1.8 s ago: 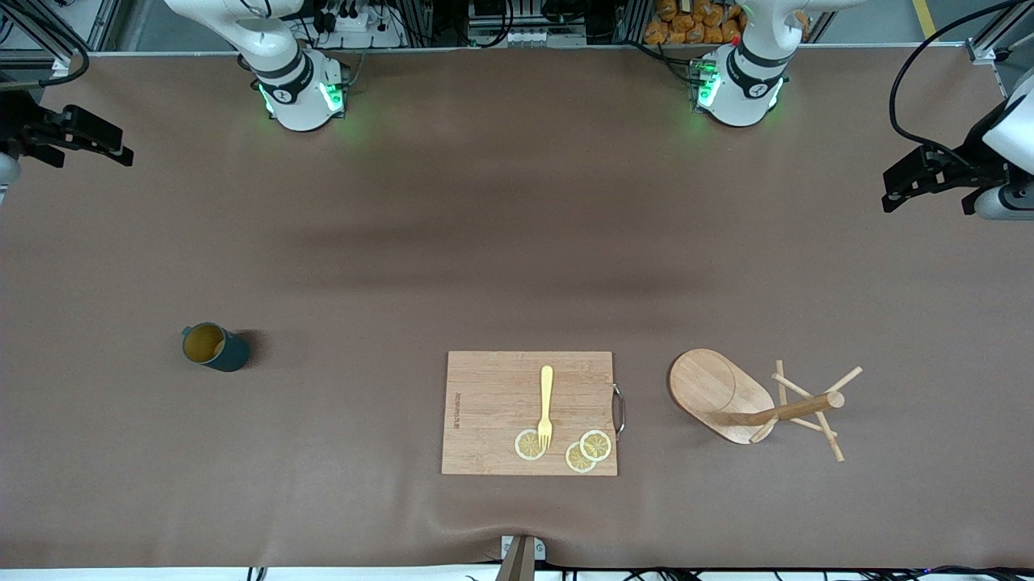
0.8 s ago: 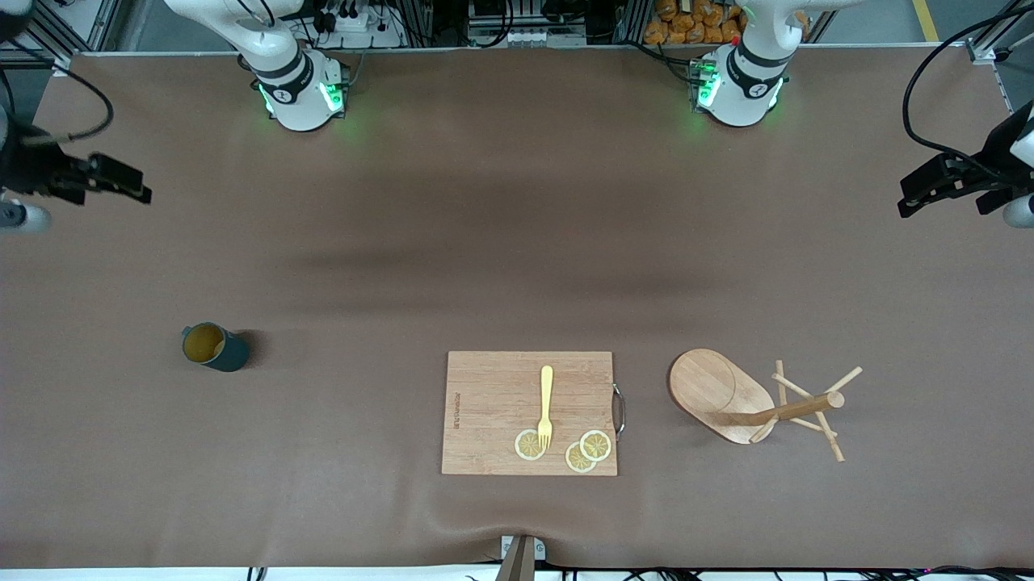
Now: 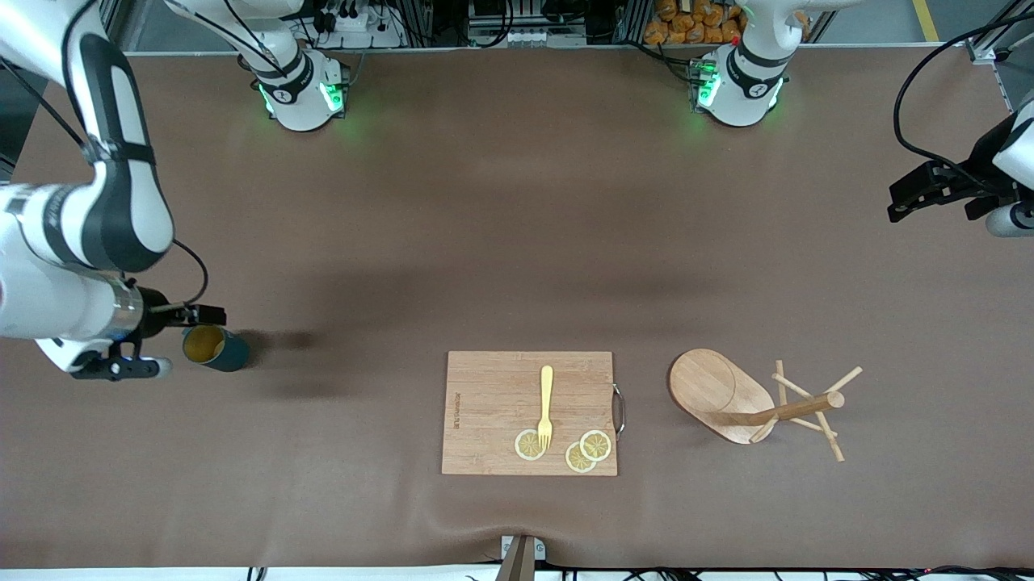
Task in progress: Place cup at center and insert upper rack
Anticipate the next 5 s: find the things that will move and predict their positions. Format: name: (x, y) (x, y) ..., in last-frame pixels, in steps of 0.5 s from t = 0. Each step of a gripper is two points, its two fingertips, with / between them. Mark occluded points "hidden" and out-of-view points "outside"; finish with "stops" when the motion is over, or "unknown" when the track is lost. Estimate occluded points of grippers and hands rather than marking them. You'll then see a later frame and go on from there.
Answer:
dark teal mug: (213, 347) (213, 347) (215, 347) (220, 348) (225, 348) (246, 350) (323, 338) (412, 301) (455, 267) (495, 232) (520, 208)
robot's right gripper: (172, 322)/(221, 321) (187, 343)/(233, 339) (197, 349)/(241, 346) (207, 350)/(246, 344) (230, 341)/(235, 340) (256, 342)/(258, 341) (333, 328)/(335, 327) (429, 283)/(432, 283) (497, 237)/(500, 237) (523, 208)/(526, 208) (533, 194)/(536, 193)

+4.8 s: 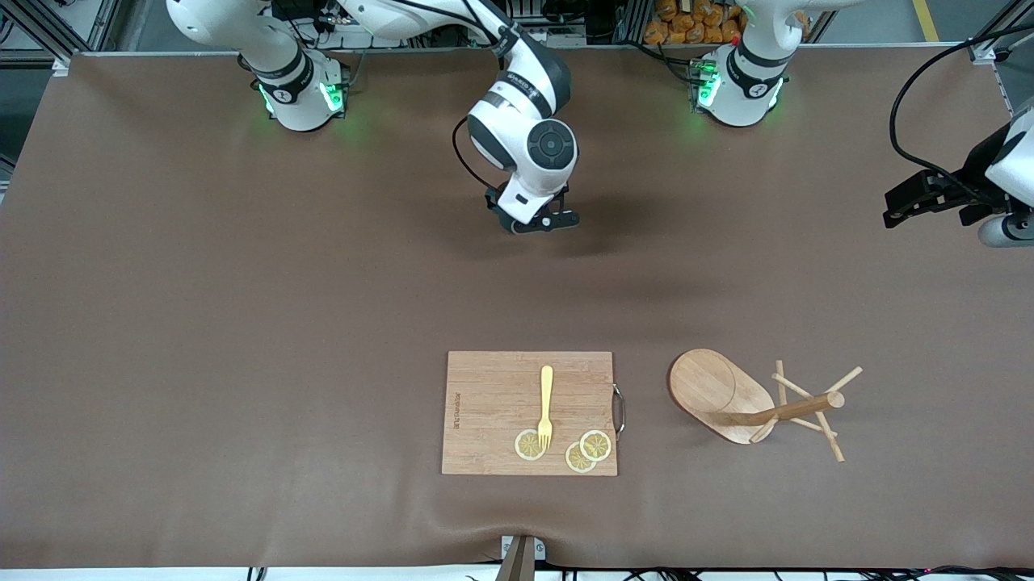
robot's left gripper: (888, 223)/(958, 220) (888, 223)/(958, 220) (857, 218)/(928, 217) (825, 213)/(895, 212) (753, 200)/(820, 193) (692, 187)/(753, 168) (562, 198)/(608, 165) (487, 210)/(522, 176) (470, 201)/(495, 168) (478, 211)/(499, 178) (483, 215)/(498, 179)
robot's right gripper: (531, 198)/(533, 197) (537, 194)/(539, 193) (538, 194)/(540, 194) (531, 196)/(546, 193) (522, 206)/(556, 202) (381, 206)/(435, 194) (181, 216)/(238, 207) (44, 211)/(114, 206) (8, 226)/(81, 219) (38, 206)/(104, 204) (53, 198)/(117, 195)

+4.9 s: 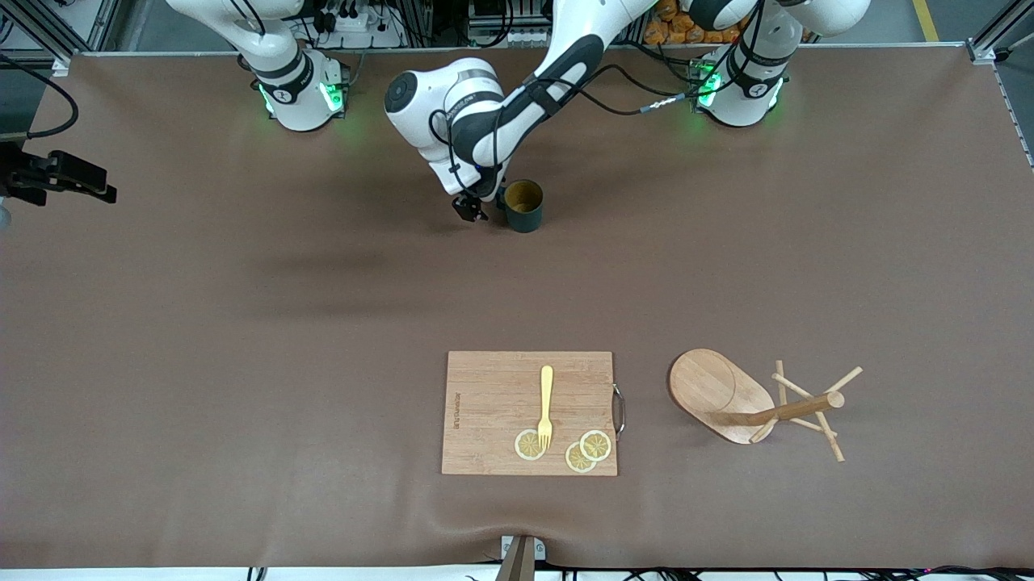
dark teal mug: (520, 205) (520, 205) (520, 205) (520, 209) (520, 214) (523, 226) (541, 251) (586, 277) (659, 293) (723, 306) (734, 309)
robot's left gripper: (483, 215)/(499, 180) (485, 212)/(497, 178) (490, 209)/(498, 182) (494, 208)/(501, 185) (498, 202)/(500, 194) (496, 216)/(499, 208) (509, 231)/(513, 222) (565, 262)/(571, 252) (647, 275)/(654, 267) (741, 289)/(746, 280) (745, 291)/(750, 283)
robot's right gripper: (47, 199)/(112, 196) (75, 195)/(131, 190) (47, 199)/(112, 198) (33, 197)/(100, 197) (25, 201)/(93, 201) (24, 202)/(92, 202) (26, 204)/(94, 204) (22, 211)/(92, 211) (21, 211)/(90, 211) (20, 212)/(90, 211) (31, 214)/(101, 213)

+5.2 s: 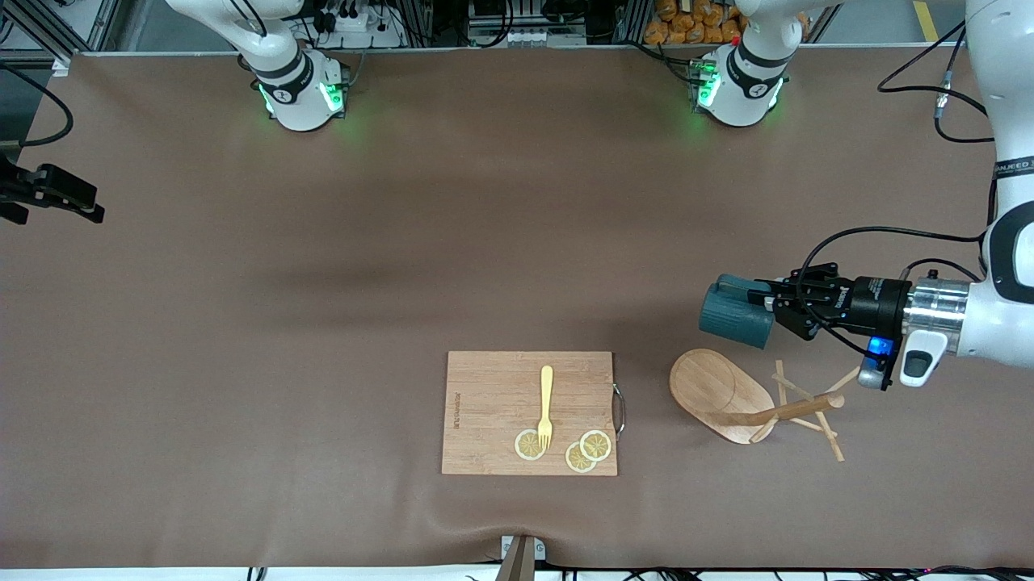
dark teal mug: (738, 310) (741, 321) (750, 333) (747, 339) (749, 352) (752, 356) (754, 362) (757, 366) (761, 371) (768, 371) (773, 372)
robot's left gripper: (748, 295)/(752, 287) (758, 308)/(761, 299) (765, 316)/(767, 307) (764, 322)/(765, 313) (766, 336)/(766, 327) (770, 340)/(769, 331) (769, 346)/(768, 337) (775, 349)/(774, 341) (779, 352)/(777, 344) (790, 351)/(787, 343) (798, 351)/(794, 343)
robot's right gripper: (28, 218)/(98, 216) (40, 225)/(110, 223) (46, 228)/(115, 225) (65, 236)/(132, 237) (61, 234)/(128, 235) (42, 212)/(106, 219) (52, 214)/(107, 221) (39, 224)/(101, 231) stops

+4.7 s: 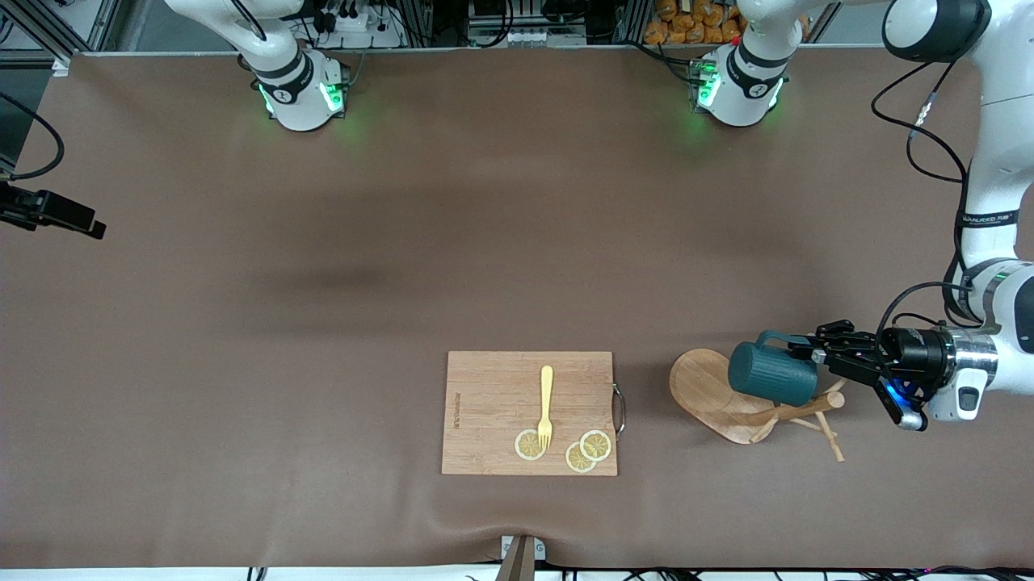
robot's left gripper: (794, 351)/(790, 343) (801, 352)/(797, 345) (798, 355)/(793, 347) (800, 357)/(795, 350) (806, 366)/(794, 351) (845, 375)/(813, 337) (920, 319)/(887, 282) (906, 254)/(904, 230) (838, 200)/(885, 196) (855, 212)/(918, 207) (868, 206)/(930, 202)
robot's right gripper: (37, 224)/(100, 232) (36, 224)/(99, 232) (36, 224)/(98, 232) (36, 224)/(98, 232) (36, 224)/(98, 232) (33, 224)/(95, 232) (38, 225)/(99, 231) (39, 225)/(99, 231) (37, 225)/(98, 231) (40, 219)/(103, 224) (48, 203)/(111, 207)

